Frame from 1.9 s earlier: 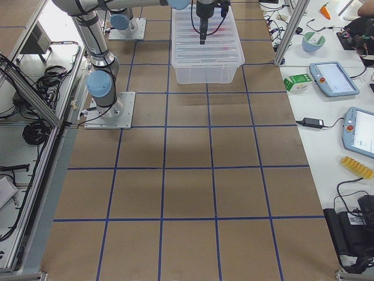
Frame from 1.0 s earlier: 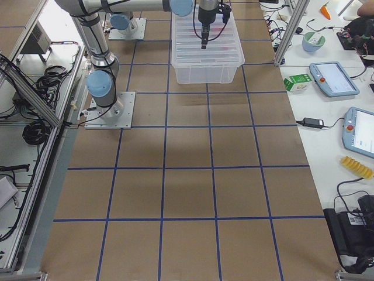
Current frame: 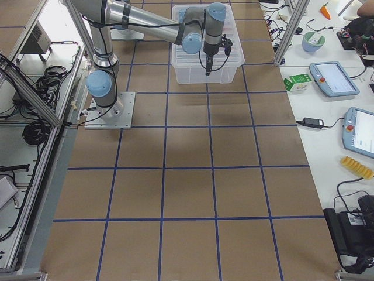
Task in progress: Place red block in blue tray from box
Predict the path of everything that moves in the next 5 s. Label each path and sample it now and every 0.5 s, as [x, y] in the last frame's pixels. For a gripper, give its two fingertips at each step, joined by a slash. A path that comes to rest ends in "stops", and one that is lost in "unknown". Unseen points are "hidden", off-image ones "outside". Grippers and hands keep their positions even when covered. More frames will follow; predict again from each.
clear plastic box lid: [207, 35] [208, 43] [209, 50] [209, 58] stops
right gripper: [207, 76]/[207, 73] [211, 87]/[211, 84] [211, 96]/[211, 93] [212, 105]/[212, 102] [210, 84]/[210, 81] [208, 62]/[208, 60] [207, 50]/[207, 48] [206, 47]/[206, 45] [204, 44]/[204, 42] [206, 49]/[206, 47] [209, 58]/[209, 55]

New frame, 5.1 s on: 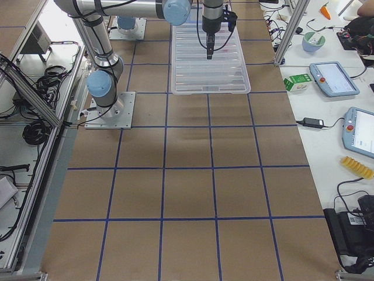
clear plastic box lid: [209, 58] [209, 58] [209, 58] [209, 55] [209, 50] [208, 44] [208, 39] [207, 35] stops
right gripper: [209, 59]/[209, 57] [207, 83]/[207, 80] [205, 107]/[205, 104] [204, 113]/[205, 110] [205, 104]/[206, 101] [206, 95]/[206, 92] [207, 87]/[207, 84] [208, 80]/[208, 77] [208, 65]/[208, 62] [207, 49]/[207, 46] [207, 39]/[207, 36]

